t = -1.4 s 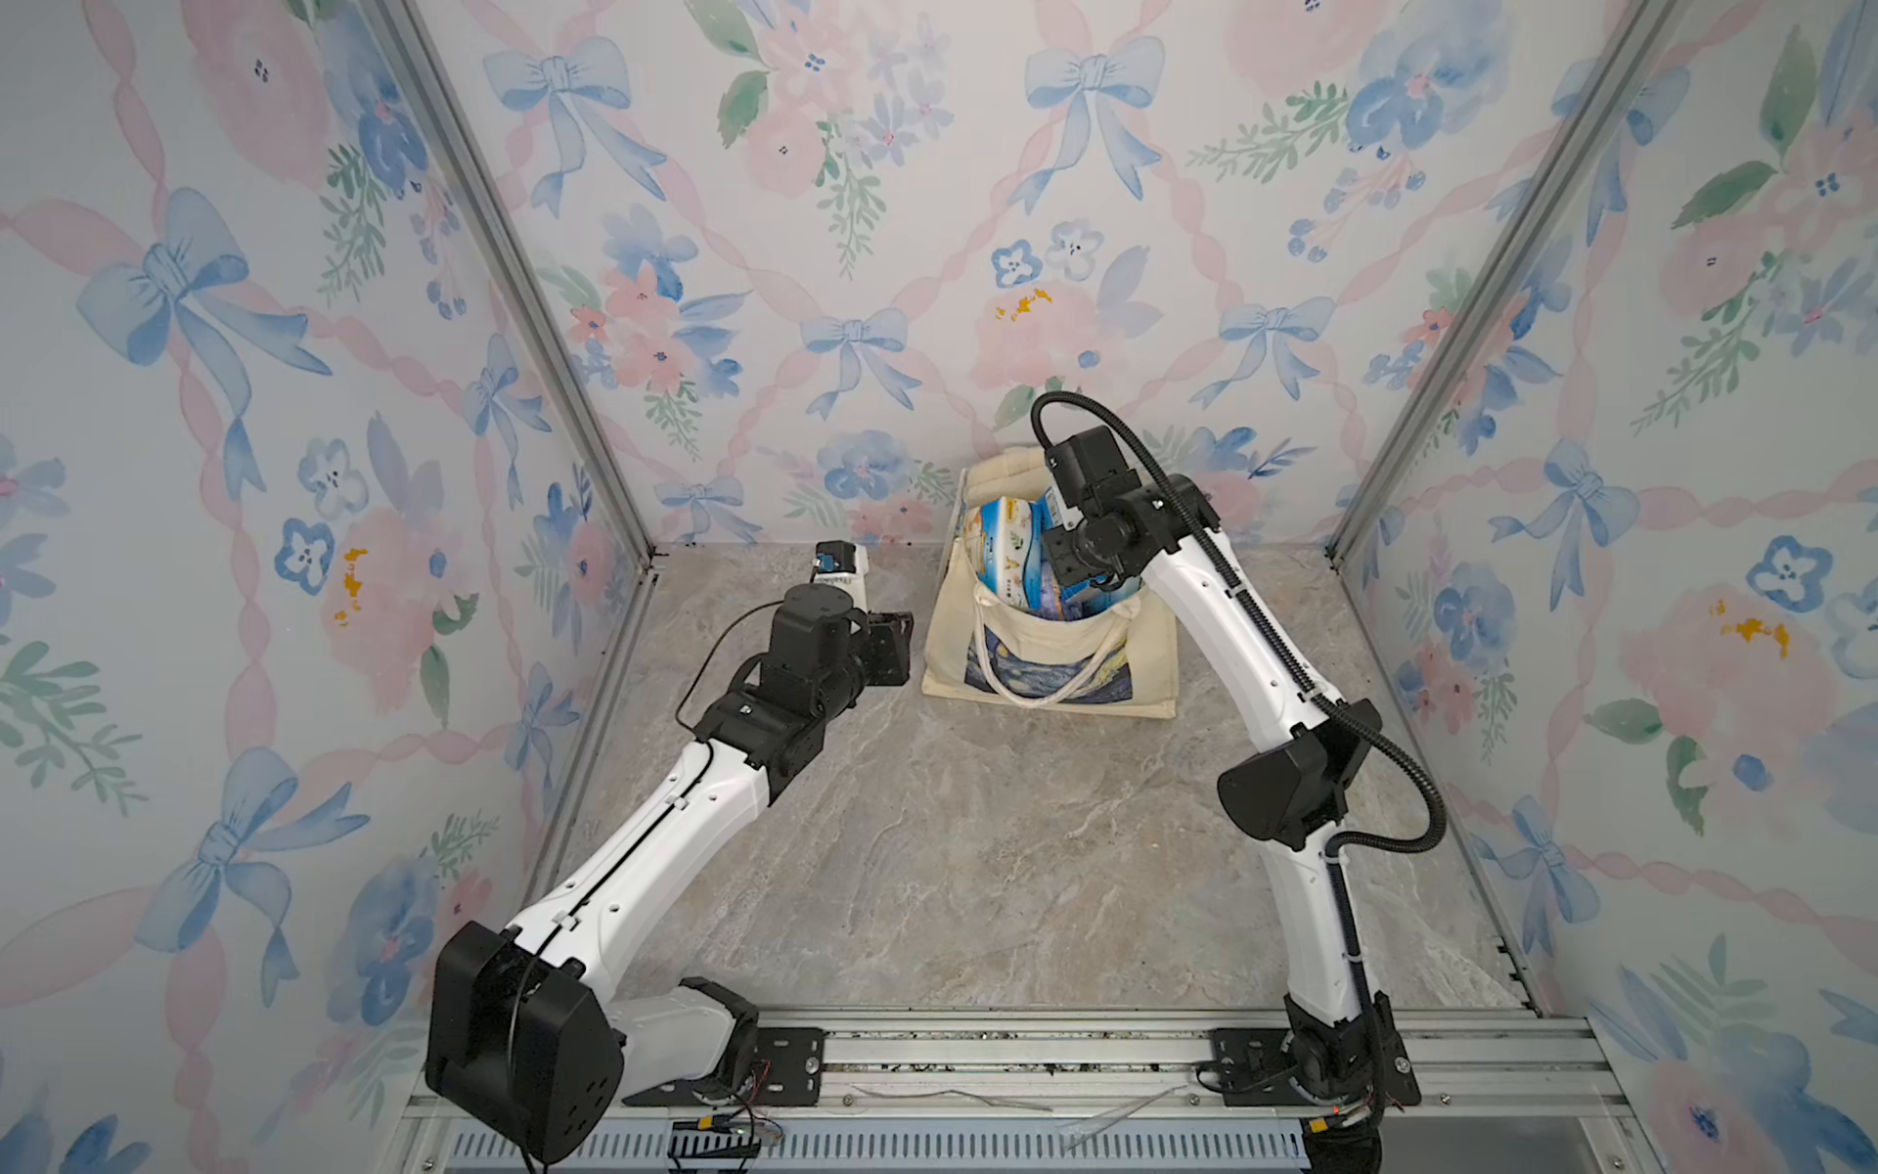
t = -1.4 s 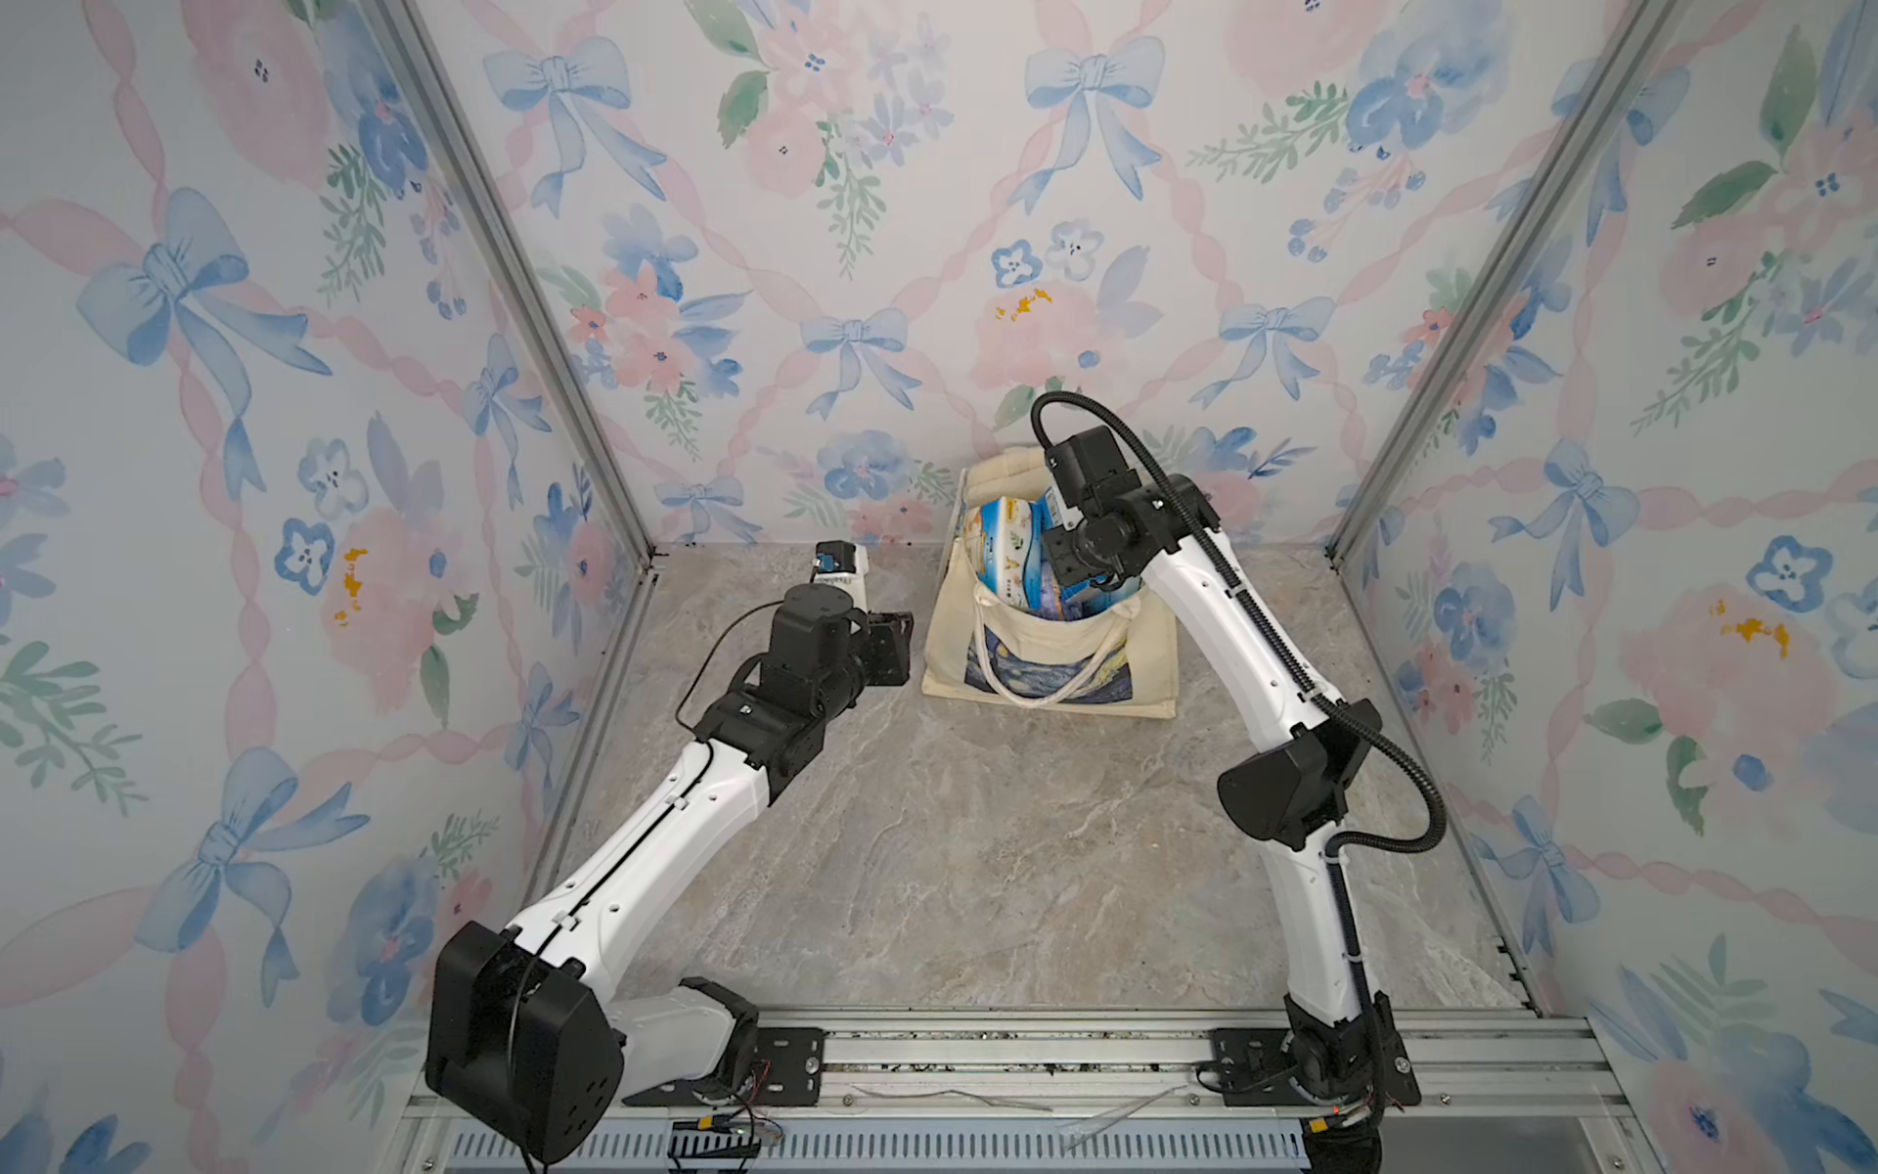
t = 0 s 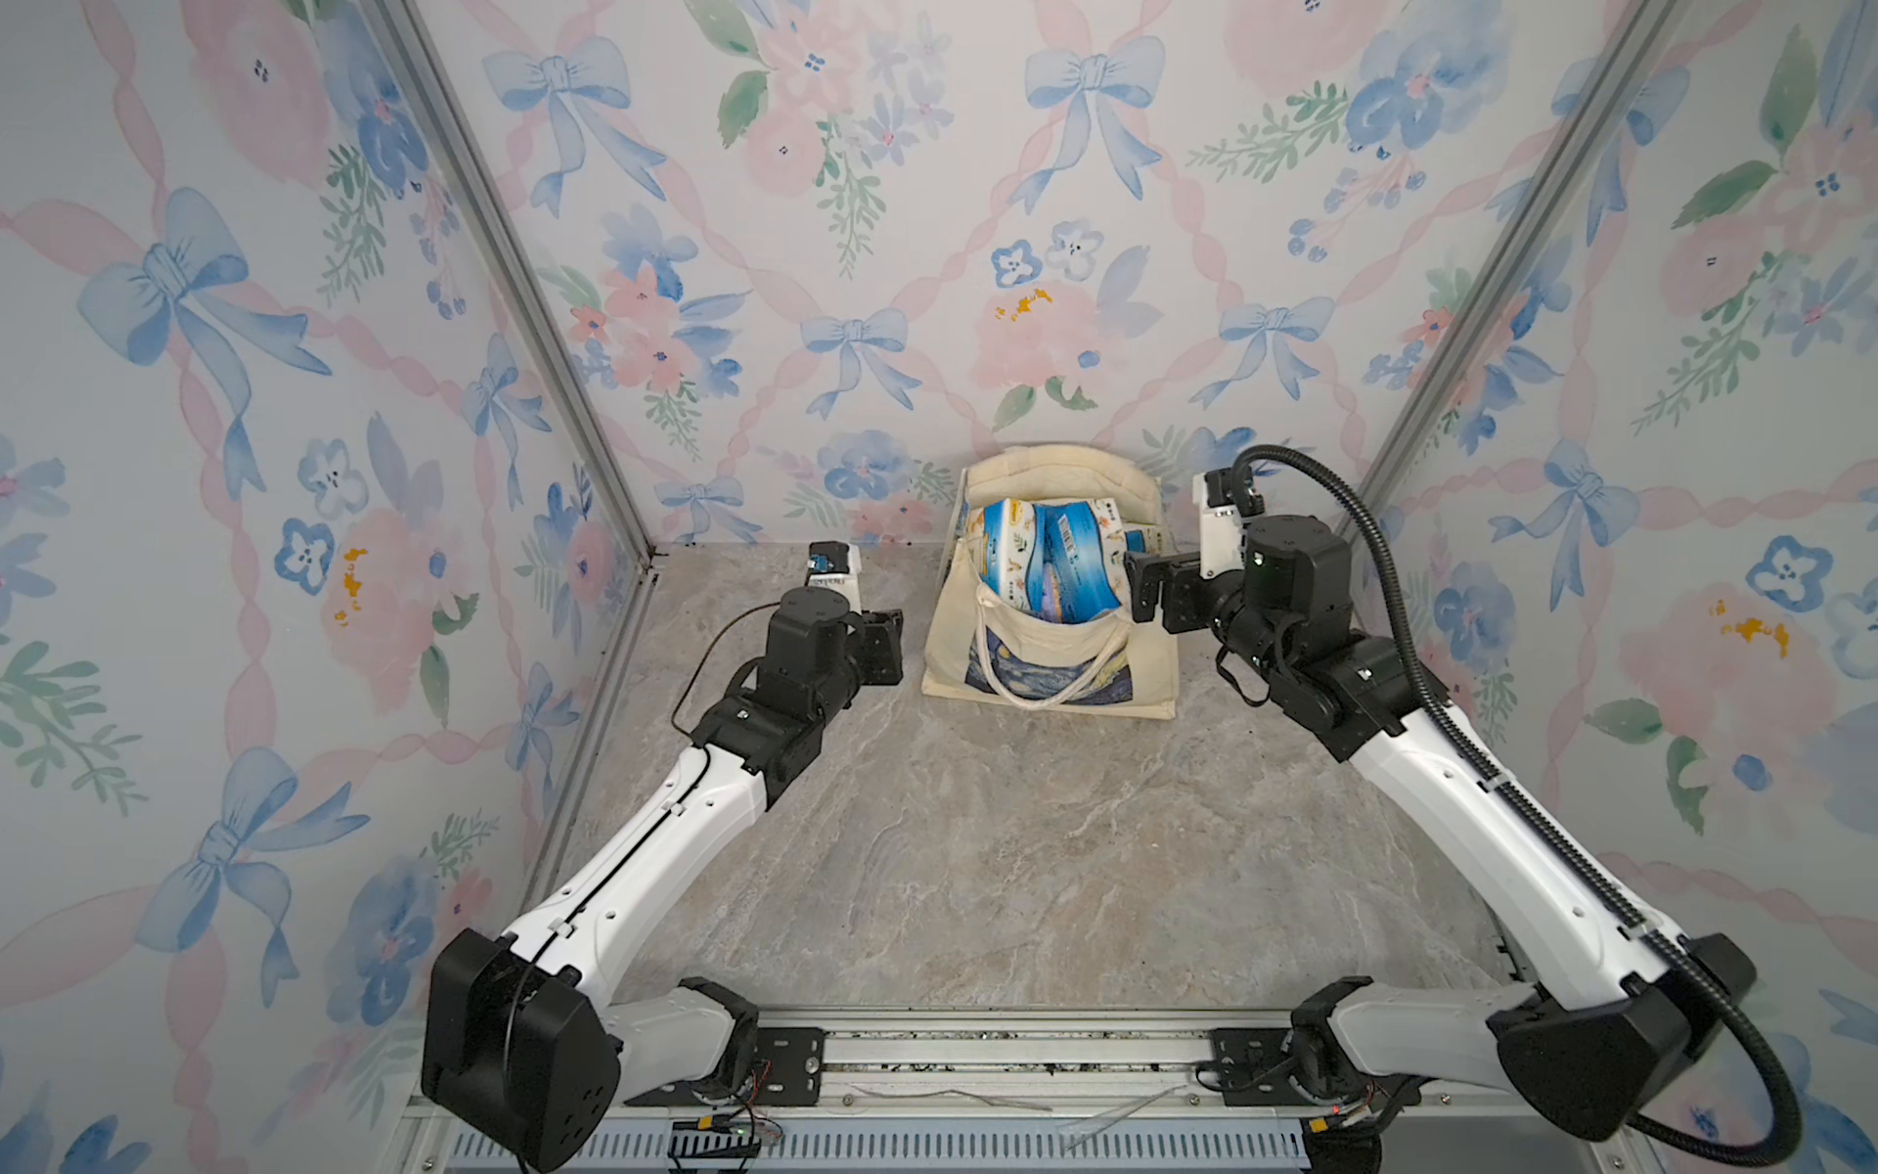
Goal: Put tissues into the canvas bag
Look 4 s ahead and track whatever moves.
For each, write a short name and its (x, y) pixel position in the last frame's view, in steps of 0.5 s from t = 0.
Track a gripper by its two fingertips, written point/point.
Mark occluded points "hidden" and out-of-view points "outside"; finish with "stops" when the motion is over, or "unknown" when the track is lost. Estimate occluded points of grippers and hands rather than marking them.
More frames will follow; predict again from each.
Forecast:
robot's left gripper: (871, 617)/(900, 615) (731, 624)/(803, 609) (719, 695)/(790, 686) (723, 712)/(794, 706) stops
robot's right gripper: (1130, 554)/(1213, 539) (1238, 599)/(1321, 610) (1226, 649)/(1299, 663) (1227, 673)/(1298, 688) (1250, 683)/(1322, 700) (1229, 699)/(1299, 708) stops

